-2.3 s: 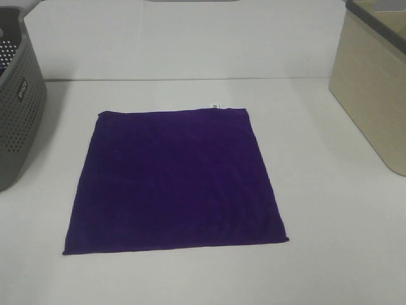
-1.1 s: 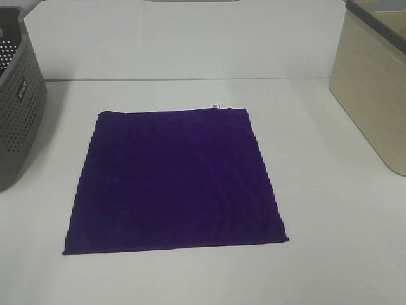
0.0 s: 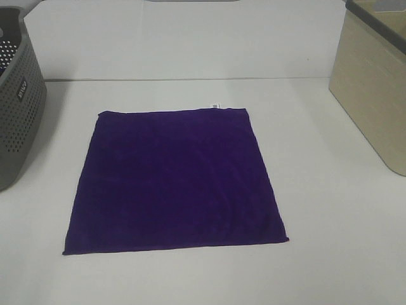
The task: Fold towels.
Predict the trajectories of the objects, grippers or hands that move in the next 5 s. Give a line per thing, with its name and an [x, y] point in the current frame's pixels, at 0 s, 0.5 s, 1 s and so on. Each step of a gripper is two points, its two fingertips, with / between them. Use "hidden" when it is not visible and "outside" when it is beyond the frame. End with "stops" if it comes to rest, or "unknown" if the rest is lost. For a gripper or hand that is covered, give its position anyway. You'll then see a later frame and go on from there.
left gripper: outside outside outside outside outside [34, 196]/[2, 218] [55, 216]/[11, 239] [61, 225]/[19, 248] [61, 225]/[19, 248] [81, 223]/[40, 242] [115, 220]/[77, 232]
right gripper: outside outside outside outside outside [284, 153]/[325, 171] [302, 173]/[333, 204] [294, 184]/[324, 219] [289, 184]/[314, 223] [272, 202]/[299, 233] [252, 227]/[281, 242]

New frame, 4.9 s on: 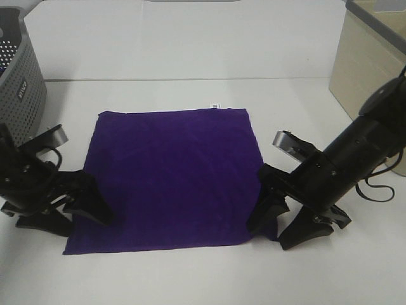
purple towel: [176, 183] [187, 181] [191, 181] [190, 182] [187, 173] [183, 155] [181, 146] [181, 147] [182, 147] [177, 147] [171, 147]
left gripper: [110, 220]/[70, 233] [144, 220]/[124, 226] [147, 222]/[138, 224] [125, 225]/[117, 227] [120, 199]/[114, 201] [132, 148]/[125, 150] [132, 129]/[121, 131] [121, 139]/[101, 141] [111, 149]/[82, 152] [111, 144]/[88, 147] [115, 135]/[102, 137]
right gripper: [251, 229]/[283, 245] [256, 214]/[271, 221] [262, 208]/[269, 211] [271, 211]/[277, 213] [267, 185]/[273, 188] [253, 135]/[259, 137] [247, 109]/[258, 110] [246, 105]/[268, 104] [246, 100]/[278, 99] [247, 99]/[282, 97] [248, 99]/[284, 97]

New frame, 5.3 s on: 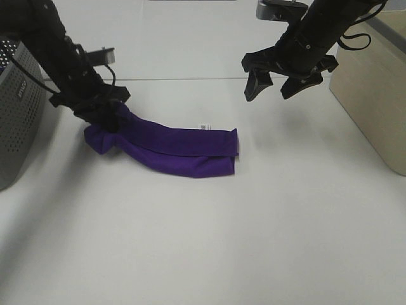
purple towel: [166, 147] [188, 146] [205, 146] [207, 146] [207, 146] [208, 147] [213, 147] [220, 146] stops
left gripper: [117, 128]/[112, 130] [184, 123]/[179, 126] [226, 111]/[201, 113] [154, 71]/[123, 67] [120, 48]/[87, 44] [114, 43]/[81, 40] [116, 43]/[82, 40] [114, 41]/[80, 38] [70, 15]/[22, 4] outside outside
right gripper: [249, 99]/[285, 97] [257, 64]/[297, 62] [269, 29]/[312, 29] [235, 38]/[271, 37] [182, 100]/[195, 103] [197, 137]/[203, 140] [223, 123]/[228, 126] [246, 89]/[253, 91] [315, 34]/[362, 30] outside outside

